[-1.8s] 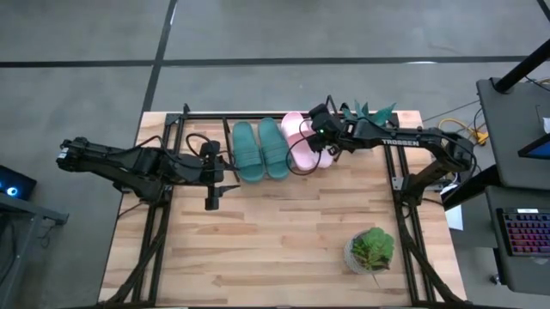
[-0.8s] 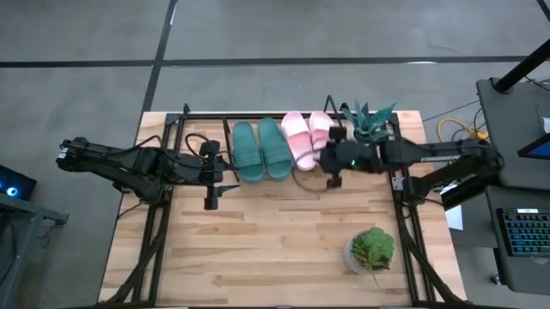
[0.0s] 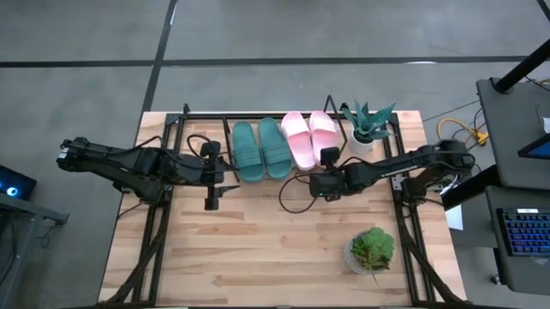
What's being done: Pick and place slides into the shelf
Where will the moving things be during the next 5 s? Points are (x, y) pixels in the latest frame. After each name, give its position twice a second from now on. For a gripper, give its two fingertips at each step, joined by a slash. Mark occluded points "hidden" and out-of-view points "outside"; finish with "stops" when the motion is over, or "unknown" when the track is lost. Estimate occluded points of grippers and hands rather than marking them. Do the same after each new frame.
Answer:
robot's left gripper: (240, 171)/(240, 184) (240, 171)/(240, 185) (240, 171)/(240, 185) (240, 171)/(240, 185) (240, 169)/(239, 178) (240, 164)/(240, 164) (227, 167)/(227, 167) (216, 173)/(216, 173) stops
robot's right gripper: (322, 174)/(321, 161) (323, 167)/(323, 157) (329, 164)/(329, 162) (327, 170)/(327, 161) (324, 156)/(328, 144) (336, 152)/(342, 142) (335, 154)/(340, 144) (338, 153)/(343, 143) (343, 180)/(344, 173) (341, 191)/(341, 191) (354, 167)/(354, 167)

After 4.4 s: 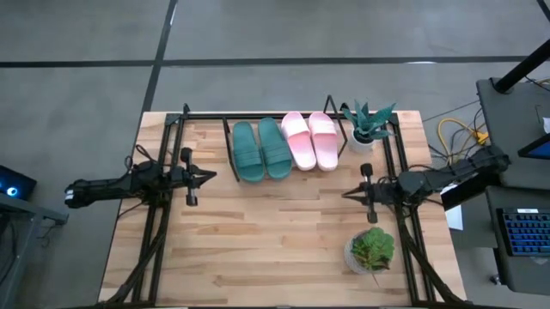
robot's left gripper: (217, 175)/(217, 175) (218, 176)/(218, 176) (218, 176)/(218, 176) (218, 183)/(218, 183) (219, 184)/(219, 184) stops
robot's right gripper: (342, 196)/(342, 196) (349, 169)/(349, 169) (352, 185)/(352, 184) (347, 180)/(347, 180) stops

